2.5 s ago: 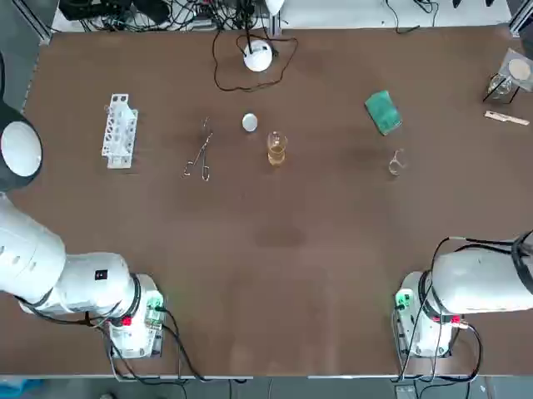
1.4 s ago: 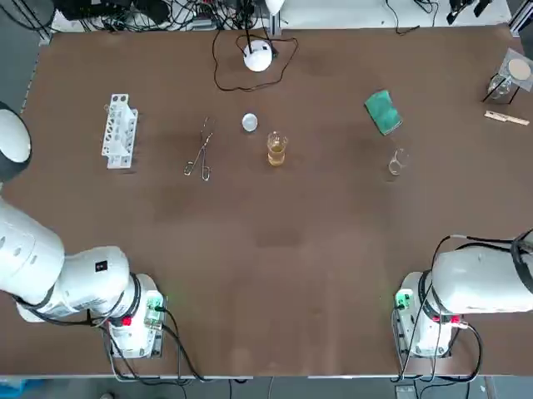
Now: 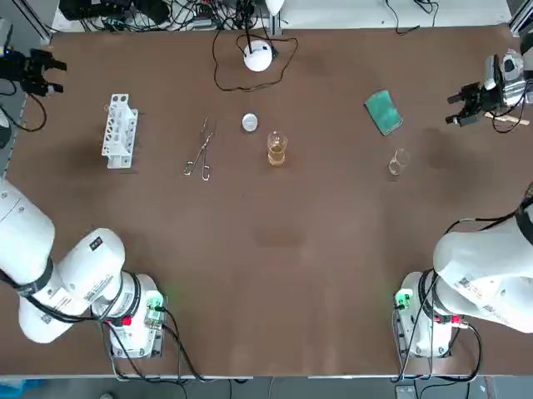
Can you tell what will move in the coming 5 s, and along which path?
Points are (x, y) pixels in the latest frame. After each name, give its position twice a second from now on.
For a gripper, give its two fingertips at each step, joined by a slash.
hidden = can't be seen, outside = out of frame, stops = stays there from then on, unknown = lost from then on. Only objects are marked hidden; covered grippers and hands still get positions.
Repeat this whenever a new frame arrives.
left gripper: (67, 67)/(63, 89) (93, 84)/(89, 108) (109, 97)/(105, 122) (115, 103)/(111, 127) (116, 106)/(112, 126) (116, 110)/(113, 123) (117, 111)/(116, 123) (118, 111)/(117, 119) (118, 109)/(117, 116) (115, 104)/(115, 110) (113, 99)/(112, 106)
right gripper: (448, 100)/(446, 121) (436, 119)/(437, 143) (420, 146)/(423, 171) (416, 156)/(420, 181) (411, 156)/(415, 181) (406, 157)/(408, 181) (401, 153)/(402, 177) (397, 149)/(399, 173) (395, 147)/(396, 171) (394, 149)/(394, 172) (392, 152)/(392, 173)

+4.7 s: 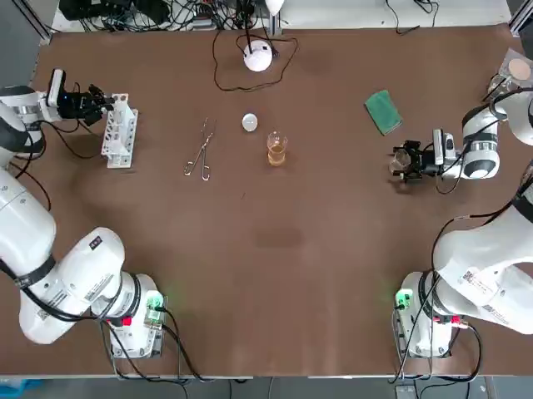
clear glass test tube: (110, 110) (108, 107) (108, 105) (114, 93) (120, 81) (153, 73) (189, 78) (215, 91) (229, 102) (246, 120) (250, 126)
small clear glass beaker: (398, 162) (398, 162) (398, 162) (397, 161) (397, 159) (390, 153) (379, 138) (363, 125) (347, 118) (337, 117) (331, 121)
left gripper: (114, 101)/(113, 107) (112, 98)/(112, 105) (111, 94)/(110, 101) (116, 81)/(115, 88) (121, 68)/(120, 75) (156, 58)/(155, 65) (197, 65)/(194, 71) (224, 82)/(220, 88) (240, 96)/(236, 102) (257, 117)/(254, 122) (261, 124)/(258, 129)
right gripper: (393, 150)/(393, 173) (391, 153)/(391, 174) (390, 153)/(390, 173) (389, 153)/(389, 171) (389, 154)/(389, 168) (382, 150)/(382, 162) (370, 136)/(370, 147) (354, 124)/(354, 134) (340, 118)/(338, 127) (329, 118)/(327, 127) (323, 122)/(321, 132)

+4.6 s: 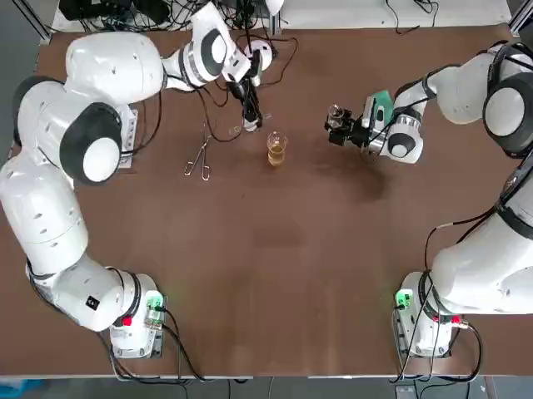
small clear glass beaker: (335, 117) (330, 122) (325, 128) (321, 132) (319, 133) (318, 134) (316, 136) stops
left gripper: (261, 121)/(257, 126) (261, 125)/(258, 130) (261, 128)/(259, 133) (263, 131)/(261, 136) (262, 131)/(260, 136) (261, 131)/(259, 136) (261, 130)/(258, 136) (261, 131)/(258, 136) stops
right gripper: (326, 118)/(325, 127) (322, 124)/(321, 133) (318, 129)/(316, 139) (314, 133)/(313, 143) (313, 134)/(311, 144) (311, 136)/(310, 146) (310, 138)/(308, 148) stops

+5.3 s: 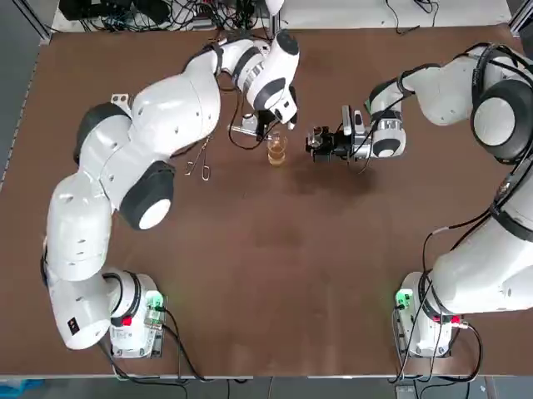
clear glass test tube: (253, 133) (250, 121) (238, 99) (214, 73) (180, 70) (144, 72) (109, 74) (104, 82) (105, 89) (107, 96) (106, 99)
small clear glass beaker: (314, 138) (314, 138) (311, 137) (304, 139) (295, 139) (285, 139) (276, 138) (273, 137) stops
left gripper: (262, 135)/(260, 140) (262, 124)/(259, 129) (250, 99)/(248, 105) (227, 69)/(224, 75) (191, 63)/(188, 69) (152, 63)/(150, 70) (113, 62)/(112, 70) (106, 70)/(105, 77) (107, 77)/(105, 85) (109, 85)/(108, 91) (108, 87)/(107, 95)
right gripper: (306, 140)/(306, 150) (306, 140)/(305, 150) (304, 140)/(303, 150) (296, 143)/(295, 152) (286, 143)/(286, 150) (277, 142)/(276, 148) (267, 141)/(266, 146) (265, 139)/(263, 144) stops

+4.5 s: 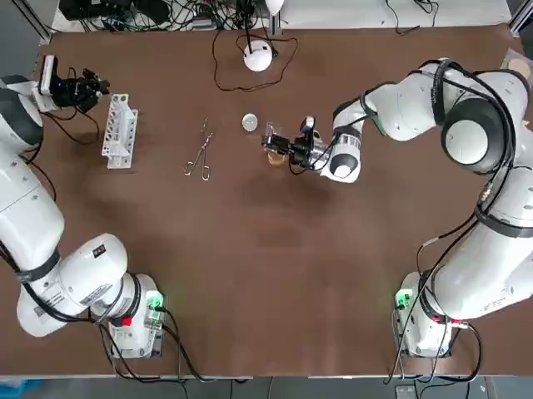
clear glass test tube: (107, 96) (106, 99) (104, 101) (103, 103) (104, 105) (105, 106) (105, 106) (107, 108) (112, 113) stops
left gripper: (109, 85)/(108, 91) (108, 87)/(107, 95) (106, 90)/(105, 97) (105, 92)/(104, 100) (104, 97)/(103, 105) (105, 97)/(104, 104) (106, 95)/(106, 103) (110, 99)/(109, 106) (115, 105)/(114, 112) (118, 108)/(116, 115) (119, 107)/(117, 117)
right gripper: (265, 137)/(261, 145) (264, 138)/(261, 146) (264, 138)/(261, 147) (265, 138)/(261, 148) (266, 137)/(262, 147) (267, 135)/(263, 146) (268, 133)/(264, 145) (268, 131)/(264, 144) (269, 129)/(265, 142) (269, 126)/(265, 140) (269, 124)/(265, 138)

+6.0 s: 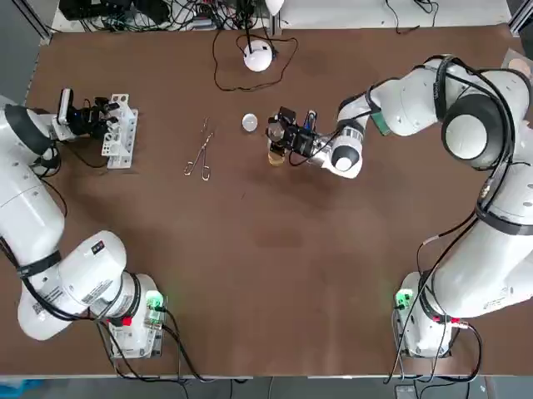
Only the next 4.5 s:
small clear glass beaker: (276, 127) (276, 126) (276, 126) (276, 126) (277, 126) (274, 123) (278, 110) (299, 106) (333, 110) (363, 115)
left gripper: (119, 105)/(117, 121) (107, 87)/(103, 115) (93, 70)/(87, 99) (113, 45)/(107, 72) (133, 20)/(127, 44) (138, 12)/(132, 36) (126, 10)/(120, 33) (120, 10)/(113, 32) (116, 8)/(109, 30) (109, 3)/(102, 24)
right gripper: (271, 120)/(266, 134) (271, 117)/(267, 131) (271, 117)/(267, 130) (269, 121)/(266, 132) (267, 126)/(266, 135) (265, 125)/(264, 132) (270, 114)/(269, 119) (291, 110)/(291, 116) (324, 115)/(324, 122) (355, 121)/(356, 128)

